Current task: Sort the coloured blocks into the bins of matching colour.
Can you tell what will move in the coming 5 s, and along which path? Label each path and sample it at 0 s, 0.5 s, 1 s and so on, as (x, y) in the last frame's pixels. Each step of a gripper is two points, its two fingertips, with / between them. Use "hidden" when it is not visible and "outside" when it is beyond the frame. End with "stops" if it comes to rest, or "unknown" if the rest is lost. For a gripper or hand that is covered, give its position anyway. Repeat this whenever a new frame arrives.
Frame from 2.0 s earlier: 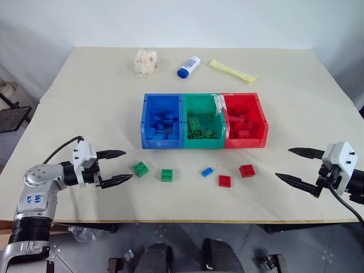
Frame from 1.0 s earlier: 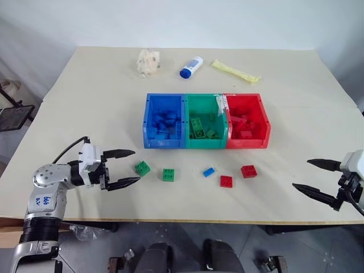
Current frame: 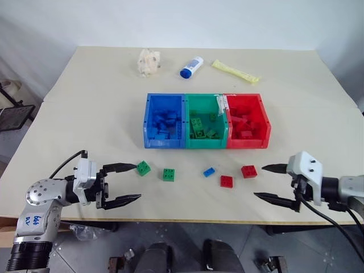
red block: (249, 171) (250, 172) (247, 166) (248, 144) (244, 118) (247, 120) stops
red block: (226, 181) (227, 182) (227, 182) (227, 182) (225, 181) (227, 182) (228, 182) (231, 174) (241, 137) (250, 114) (251, 122)
left gripper: (138, 166)/(142, 195) (136, 164)/(141, 194) (136, 158)/(142, 187) (138, 149)/(144, 177) (142, 142)/(147, 169) (143, 146)/(148, 173) (144, 151)/(149, 179) (145, 154)/(150, 182) (146, 152)/(151, 180) (146, 149)/(152, 177) (143, 147)/(149, 174)
right gripper: (261, 168)/(253, 193) (249, 162)/(243, 183) (245, 159)/(240, 172) (254, 132)/(244, 147) (264, 97)/(246, 116) (253, 126)/(239, 147) (239, 152)/(231, 175) (232, 163)/(227, 185) (243, 129)/(236, 144) (254, 108)/(244, 121) (261, 122)/(248, 145)

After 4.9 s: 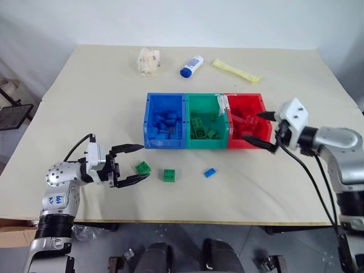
red block: (251, 122) (250, 122) (251, 122) (249, 122) (248, 122) (247, 121) hidden hidden (244, 121) (247, 121) (250, 122)
small blue block: (210, 172) (209, 172) (209, 172) (208, 172) (204, 170) (196, 152) (167, 116) (166, 117) (164, 118) (168, 118) (171, 117)
left gripper: (144, 147)/(150, 174) (139, 148)/(144, 176) (138, 151)/(143, 179) (133, 167)/(136, 196) (134, 167)/(138, 196) (135, 163)/(139, 191) (136, 160)/(140, 188) (131, 156)/(138, 182) (126, 154)/(135, 178) (141, 156)/(152, 180) (156, 158)/(169, 182)
right gripper: (256, 114)/(241, 136) (282, 154)/(273, 180) (246, 151)/(242, 178) (208, 159)/(206, 182) (206, 167)/(206, 174) (199, 149)/(197, 157) (175, 104)/(169, 117) (205, 130)/(202, 148) (232, 152)/(231, 176) (235, 150)/(234, 174) (238, 148)/(236, 173)

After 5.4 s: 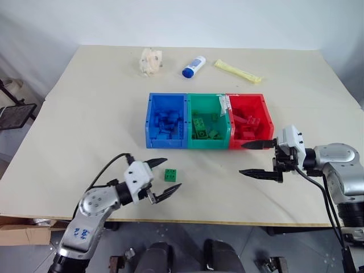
green block: (170, 175) (172, 176) (180, 170) (201, 135) (210, 115) (209, 115) (209, 115) (209, 115) (210, 115) (212, 115) (213, 115)
green block: hidden (146, 168) hidden (150, 167) (148, 167) (146, 168) (146, 168) (147, 168) (153, 166) (189, 140) (206, 121)
left gripper: (168, 159)/(182, 183) (176, 166)/(184, 187) (184, 163)/(188, 178) (203, 126)/(210, 140) (189, 118)/(198, 137) (144, 139)/(154, 161) (146, 148)/(154, 166) (148, 156)/(154, 171) (155, 159)/(160, 171) (187, 134)/(196, 147) (196, 112)/(208, 131)
right gripper: (241, 146)/(238, 171) (245, 149)/(241, 173) (252, 147)/(245, 172) (260, 138)/(248, 162) (262, 137)/(250, 161) (262, 147)/(255, 172) (259, 148)/(253, 175) (256, 150)/(252, 177) (255, 150)/(252, 177) (258, 150)/(252, 176) (259, 147)/(251, 174)

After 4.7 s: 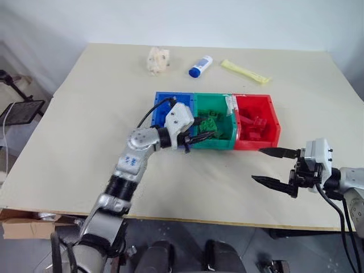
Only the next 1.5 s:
green block: (208, 126) (204, 118) stops
left gripper: (205, 119)/(216, 133) (191, 107)/(202, 131) (146, 138)/(154, 161) (133, 142)/(142, 164)

